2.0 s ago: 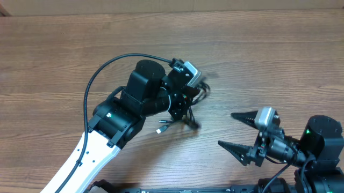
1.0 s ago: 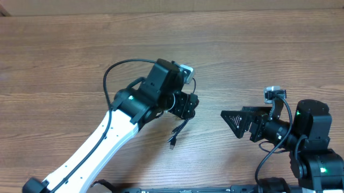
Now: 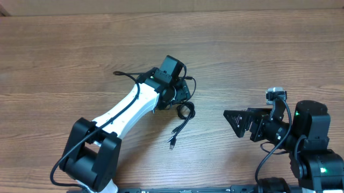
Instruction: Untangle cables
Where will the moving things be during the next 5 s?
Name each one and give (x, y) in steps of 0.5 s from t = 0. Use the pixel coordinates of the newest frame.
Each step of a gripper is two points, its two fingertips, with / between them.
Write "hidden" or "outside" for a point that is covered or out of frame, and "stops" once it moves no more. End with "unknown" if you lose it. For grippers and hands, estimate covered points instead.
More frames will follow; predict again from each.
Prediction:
tangled black cable bundle: (183, 109) (178, 108) (197, 77) (208, 102) (207, 107) (210, 114) (212, 123) (224, 105) (224, 100) (222, 100) (221, 98)
robot's left gripper: (170, 101)/(187, 94) (178, 92)/(178, 92) (180, 76)/(180, 77) (195, 91)/(195, 91) (200, 100)/(200, 100) (209, 105)/(209, 106) (202, 78)/(207, 115) (203, 87)/(213, 117) (206, 87)/(218, 113) (220, 99)/(222, 103) (225, 96)/(225, 96)
robot's right gripper: (226, 114)/(246, 111) (227, 115)/(245, 112) (229, 112)/(246, 106) (222, 121)/(236, 104) (227, 120)/(248, 93) (225, 125)/(225, 123) (229, 116)/(229, 116) (241, 97)/(241, 97) (239, 93)/(239, 93) (233, 99)/(233, 99) (229, 107)/(253, 92)

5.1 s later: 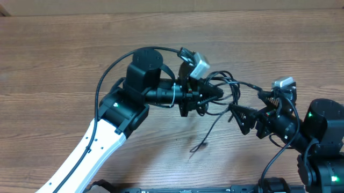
tangled black cable bundle: (221, 98) (219, 95) (216, 98) (214, 101) (216, 105) (220, 109) (215, 105) (211, 100) (221, 111) (232, 121) (235, 116)
robot's left gripper: (222, 94)/(222, 94) (219, 91)/(219, 92) (220, 96)/(220, 96) (220, 98)/(220, 99) (221, 108)/(221, 108) (225, 115)/(225, 115) (225, 118)/(225, 118) (214, 103)/(214, 103) (223, 122)/(223, 122) (237, 138)/(237, 138) (239, 133)/(239, 133)
robot's right gripper: (232, 106)/(257, 94) (236, 101)/(263, 93) (231, 103)/(246, 91) (228, 106)/(239, 95) (229, 104)/(234, 96) (235, 96)/(235, 96) (244, 87)/(264, 81) (230, 98)/(247, 81) (227, 103)/(241, 82) (226, 99)/(235, 84) (231, 85)/(245, 69)

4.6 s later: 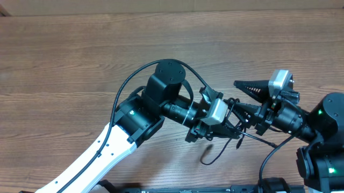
tangled black cable bundle: (234, 123) (235, 114) (237, 107) (240, 97) (238, 92) (233, 90) (261, 108) (265, 120) (266, 125) (265, 126) (263, 124)
robot's left gripper: (239, 138)/(239, 138) (239, 133)/(239, 133) (238, 132)/(238, 133) (239, 120)/(239, 120) (228, 110)/(228, 110) (212, 96)/(212, 96) (201, 92)/(201, 92) (200, 90)/(200, 90) (170, 81)/(189, 92) (160, 84)/(182, 94) (161, 85)/(180, 93)
robot's right gripper: (226, 97)/(235, 83) (232, 82)/(249, 65) (242, 68)/(274, 52) (264, 55)/(304, 52) (267, 64)/(305, 65) (267, 66)/(304, 68) (301, 74)/(340, 88) (283, 92)/(317, 105) (250, 115)/(277, 127) (249, 113)/(273, 127) (246, 116)/(256, 122)

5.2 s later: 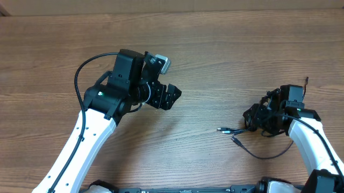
tangled black cable bundle: (262, 123) (244, 113) (225, 103) (219, 102) (213, 100) (207, 98) (203, 100) (199, 101) (199, 103) (202, 106) (204, 106)
robot's left gripper: (160, 85)/(180, 93) (171, 89)/(171, 89) (184, 93)/(193, 112) (196, 97)/(203, 117) (196, 95)/(207, 111) (187, 96)/(202, 109) (196, 89)/(200, 93) (190, 92)/(190, 92) (198, 93)/(198, 93) (205, 100)/(205, 100) (207, 94)/(207, 94)
robot's right gripper: (245, 115)/(257, 121) (247, 117)/(247, 117) (226, 101)/(226, 101) (220, 97)/(220, 97) (210, 100)/(210, 100) (210, 99)/(210, 98) (207, 102)/(207, 102) (215, 99)/(214, 88) (214, 92)/(215, 83) (207, 92)/(207, 92) (208, 85)/(208, 85)

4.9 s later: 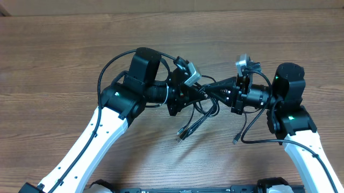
tangled black cable bundle: (204, 107) (205, 99) (223, 81) (242, 75) (239, 85) (232, 95) (223, 96) (216, 99) (216, 103) stops
robot's left gripper: (205, 98)/(205, 98) (210, 89)/(210, 89) (214, 104)/(214, 104) (214, 114)/(214, 114) (199, 101)/(200, 101) (194, 95)/(194, 95) (190, 92)/(191, 92) (201, 96)/(206, 100) (194, 91)/(204, 97) (189, 86)/(202, 98) (190, 85)/(205, 103)
robot's right gripper: (207, 87)/(207, 87) (211, 81)/(211, 81) (233, 58)/(233, 58) (255, 58)/(255, 58) (251, 85)/(251, 85) (239, 85)/(239, 85) (218, 87)/(218, 87) (211, 94)/(211, 94) (210, 98)/(210, 98) (210, 99)/(210, 99) (210, 103)/(210, 103)

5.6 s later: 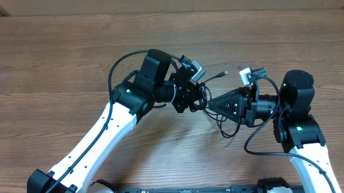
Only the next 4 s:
tangled black cable bundle: (214, 103) (211, 95) (209, 91) (208, 91) (211, 90) (212, 91) (214, 89) (211, 88) (206, 87)
robot's left gripper: (205, 95)/(205, 95) (202, 89)/(202, 89) (189, 80)/(189, 80) (203, 90)/(204, 90) (206, 88)/(206, 88) (211, 92)/(212, 92) (214, 95)/(214, 95) (201, 88)/(201, 88) (190, 78)/(190, 78)
robot's right gripper: (210, 106)/(209, 103) (208, 112)/(210, 97) (208, 109)/(211, 95) (208, 104)/(212, 87) (207, 114)/(206, 95) (202, 116)/(202, 96) (202, 100)/(202, 98) (202, 100)/(202, 100) (201, 108)/(201, 107)

